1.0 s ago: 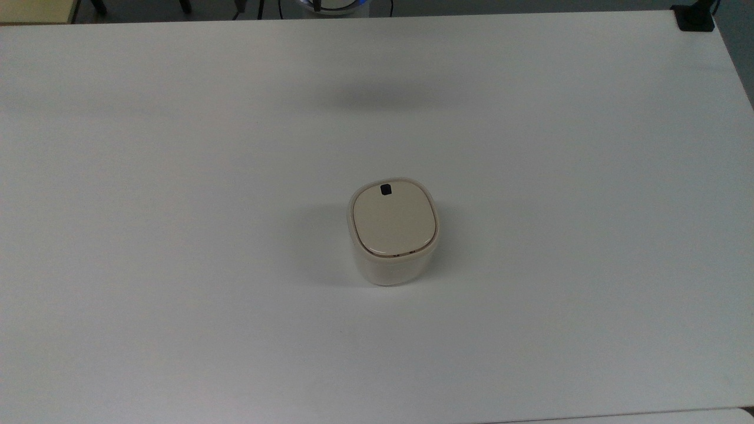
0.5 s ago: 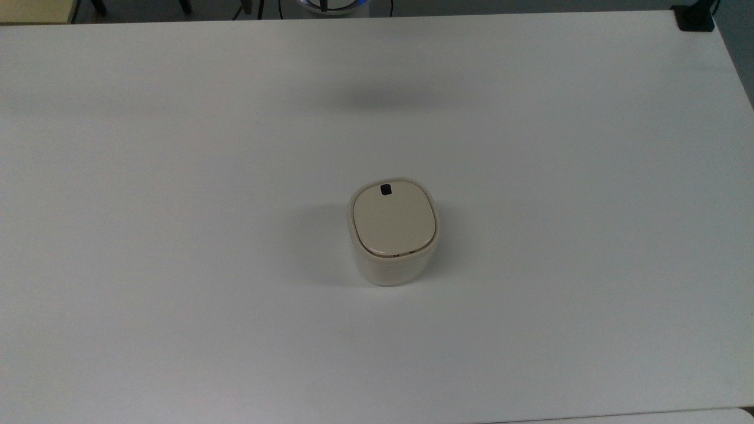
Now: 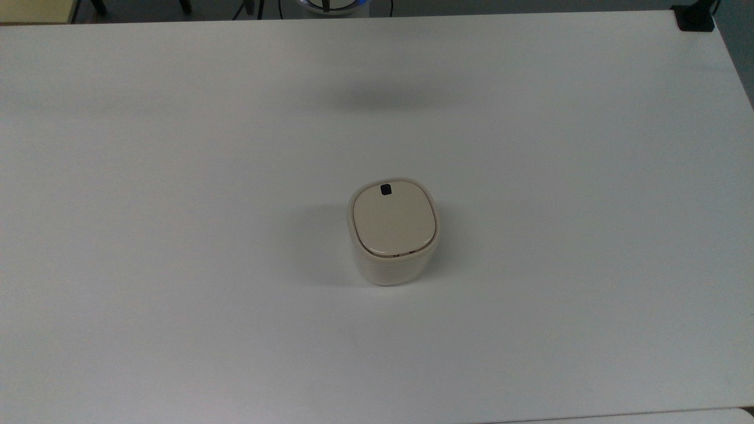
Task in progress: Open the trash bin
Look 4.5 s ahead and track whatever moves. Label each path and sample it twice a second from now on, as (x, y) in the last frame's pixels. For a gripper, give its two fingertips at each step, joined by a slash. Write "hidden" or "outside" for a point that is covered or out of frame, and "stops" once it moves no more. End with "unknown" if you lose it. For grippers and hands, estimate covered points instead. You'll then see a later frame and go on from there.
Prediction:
gripper: (256, 13)/(324, 11) (258, 19)/(325, 8) (255, 51)/(306, 44) (308, 101)/(309, 101) (368, 160)/(369, 160) (384, 193)/(385, 193) (386, 198)/(387, 198) (352, 142)/(353, 142) (299, 33)/(339, 37) (247, 5)/(313, 7)

